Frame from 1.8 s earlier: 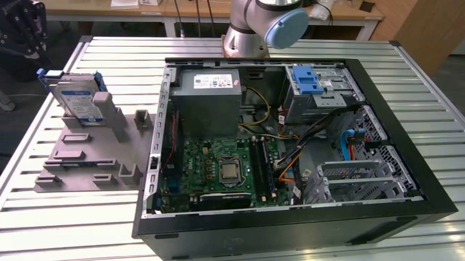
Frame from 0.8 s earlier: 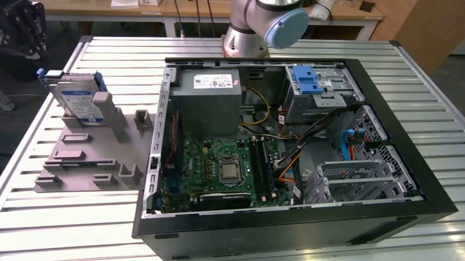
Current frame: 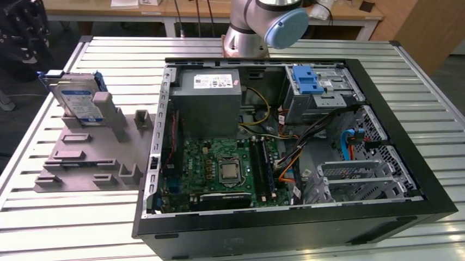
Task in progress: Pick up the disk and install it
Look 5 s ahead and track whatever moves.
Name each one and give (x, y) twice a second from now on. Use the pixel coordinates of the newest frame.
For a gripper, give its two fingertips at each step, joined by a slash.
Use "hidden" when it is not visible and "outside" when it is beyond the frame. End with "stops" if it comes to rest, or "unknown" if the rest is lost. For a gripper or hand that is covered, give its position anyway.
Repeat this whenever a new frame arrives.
black two-finger gripper: (45, 75)/(48, 59) (46, 77)/(49, 61) (46, 80)/(51, 63) (47, 82)/(52, 65) (48, 85)/(53, 67) (48, 86)/(54, 69) (49, 87)/(55, 70) (50, 88)/(56, 70) (51, 89)/(57, 71) (53, 90)/(59, 72) (54, 91)/(60, 74)

